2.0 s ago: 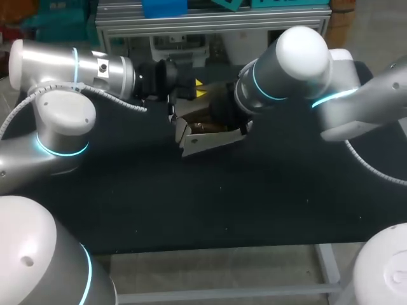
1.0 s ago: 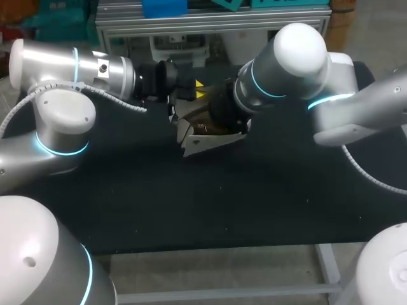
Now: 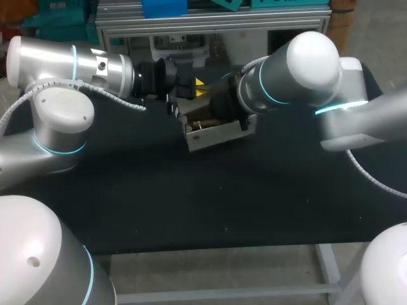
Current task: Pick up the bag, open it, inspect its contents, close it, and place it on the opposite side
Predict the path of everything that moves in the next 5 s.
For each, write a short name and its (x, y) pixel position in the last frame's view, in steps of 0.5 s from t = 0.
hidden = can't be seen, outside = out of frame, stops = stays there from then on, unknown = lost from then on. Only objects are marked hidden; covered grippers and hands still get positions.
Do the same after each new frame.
white handbag: (214, 118) (214, 124) (211, 132) (208, 134) (205, 138) (203, 143) (204, 146) stops
robot's left gripper: (201, 89) (201, 91) (200, 95) (197, 99) (193, 107) (191, 115) (193, 119) stops
robot's right gripper: (224, 109) (226, 102) (228, 98) (237, 102) (244, 122) (239, 139) (237, 152) (234, 152) (232, 158) (227, 158) (228, 157)

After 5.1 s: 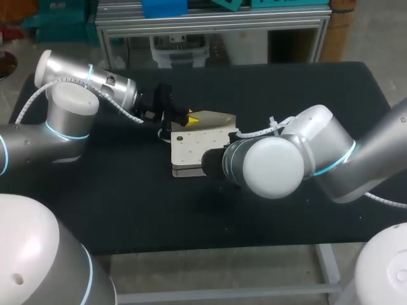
white handbag: (205, 146) (206, 148) (206, 150) (207, 151) (207, 151) (206, 153) (205, 156) stops
robot's left gripper: (194, 119) (195, 121) (196, 123) (199, 133) (197, 127) (198, 137) (196, 149) (193, 151) (198, 144) (197, 151) (197, 144)

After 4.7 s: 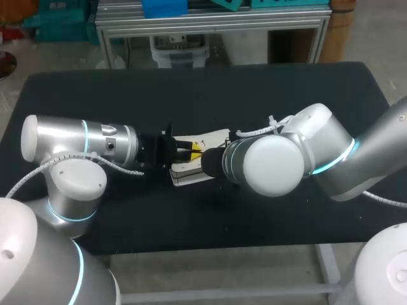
robot's left gripper: (196, 151) (195, 139) (187, 135) (181, 134) (176, 139) (169, 145) (167, 145) (168, 143) (170, 135) (167, 135) (167, 137)
robot's right gripper: (227, 157) (228, 156) (226, 157) (230, 143) (239, 127) (243, 113) (243, 108) (246, 107) (247, 103) (247, 103) (250, 101)

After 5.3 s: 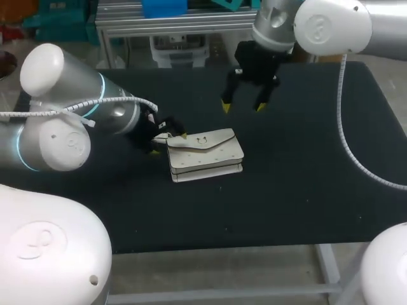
robot's left gripper: (169, 141) (172, 141) (172, 143) (173, 145) (174, 146) (175, 146) stops
robot's right gripper: (243, 108) (245, 120) (241, 129) (235, 138) (233, 138) (232, 142) stops

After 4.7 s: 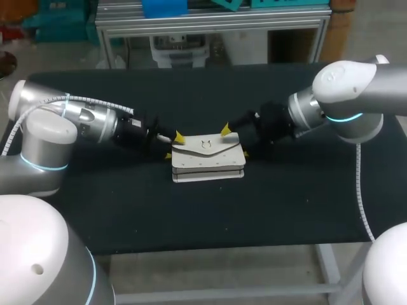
white handbag: (208, 157) (211, 156) (211, 156) (211, 157) (210, 156) (209, 156) (209, 156) (206, 156) (216, 152) (227, 147) (238, 141)
robot's left gripper: (177, 147) (179, 142) (179, 143) (177, 147) (177, 151) (177, 147) (165, 145) (157, 145) (152, 145) (145, 139) (146, 137)
robot's right gripper: (233, 145) (235, 142) (236, 139) (237, 140) (235, 144) (239, 145) (243, 144) (241, 153) (241, 148) (259, 143) (259, 143)

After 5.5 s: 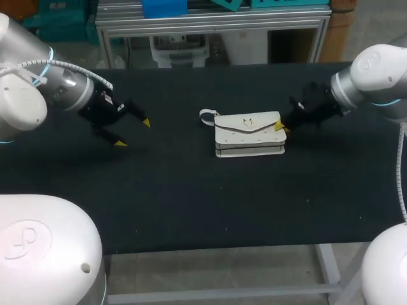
white handbag: (249, 134) (283, 117) (310, 105) (315, 105) (329, 98) (346, 88) (348, 83) (345, 85) (347, 89) stops
robot's left gripper: (133, 132) (122, 123) (115, 118) (113, 115) (106, 113) (98, 109) (99, 110) (98, 111) (99, 111) (98, 111) (93, 105)
robot's right gripper: (280, 129) (313, 107) (339, 93) (343, 91) (358, 85) (383, 75) (376, 75) (374, 78) (378, 77) (392, 70) (401, 69)

